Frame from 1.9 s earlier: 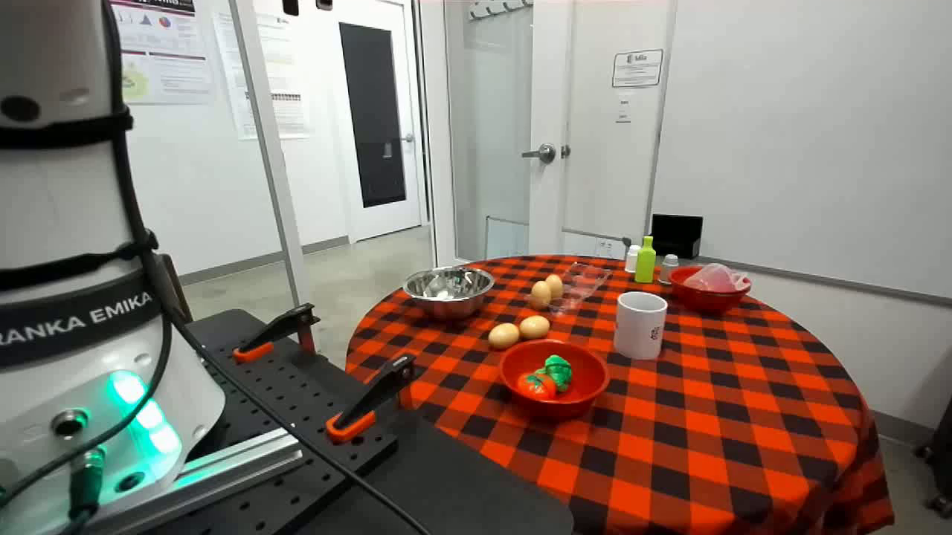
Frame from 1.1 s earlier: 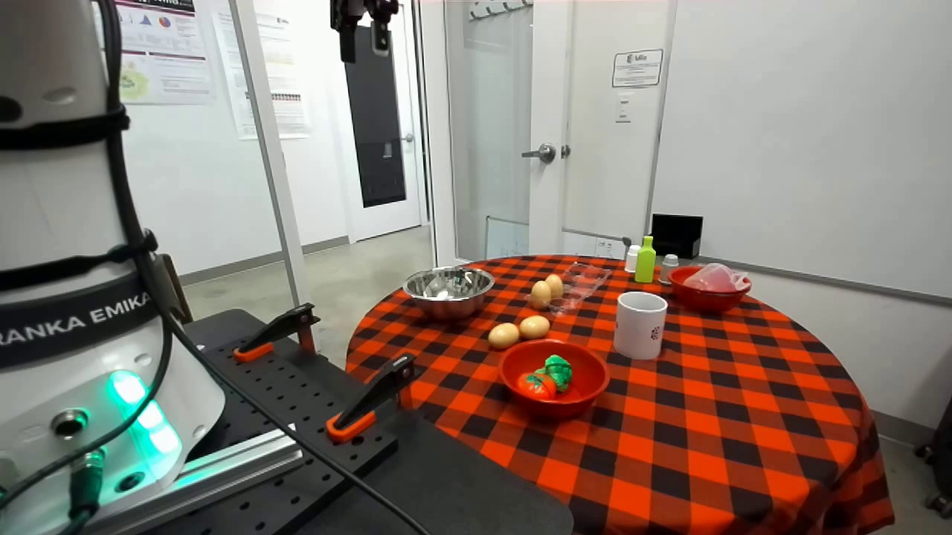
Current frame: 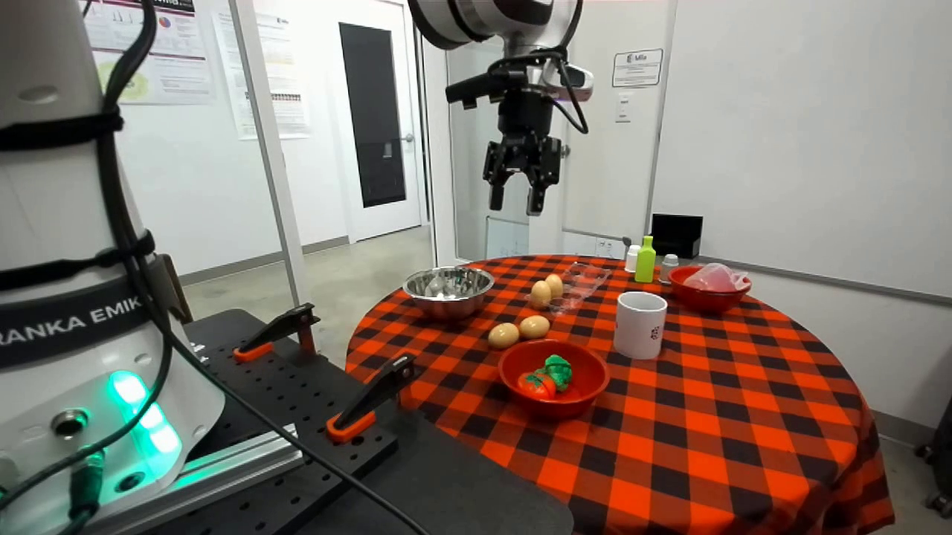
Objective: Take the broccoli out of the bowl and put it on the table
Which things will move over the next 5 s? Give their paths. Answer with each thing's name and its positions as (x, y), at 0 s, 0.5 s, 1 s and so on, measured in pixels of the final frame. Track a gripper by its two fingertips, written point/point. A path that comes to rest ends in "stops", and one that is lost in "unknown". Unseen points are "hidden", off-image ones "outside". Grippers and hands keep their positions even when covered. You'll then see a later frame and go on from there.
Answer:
gripper: (533, 216)/(497, 212) (549, 261)/(517, 250) (537, 284)/(509, 268) (543, 295)/(509, 282) (565, 316)/(524, 303) (573, 337)/(525, 318) (570, 351)/(522, 331) (580, 367)/(532, 347) (590, 378)/(542, 357) (582, 386)/(535, 364) (565, 390)/(530, 372)

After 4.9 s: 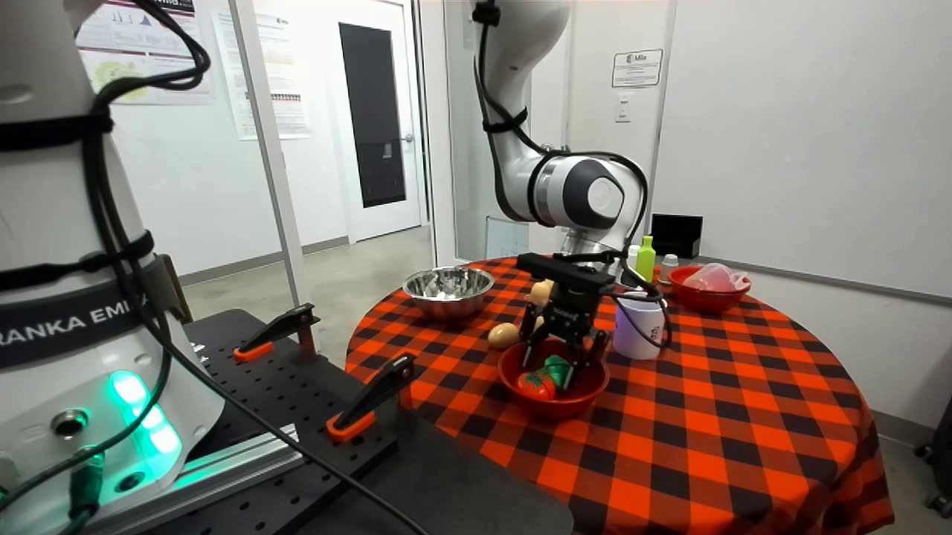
green toy broccoli: (556, 373) (554, 372) (568, 353) (574, 314) (573, 294) (571, 297) (569, 299) (570, 310) (574, 325) stops
gripper: (568, 389)/(529, 370) (560, 389)/(532, 375) (576, 371)/(553, 360) (591, 331)/(569, 322) (579, 286)/(557, 281) (579, 292)/(557, 287) (581, 304)/(560, 299) (586, 317)/(563, 312) (602, 319)/(569, 312) (615, 301)/(572, 293) (595, 278)/(554, 267)

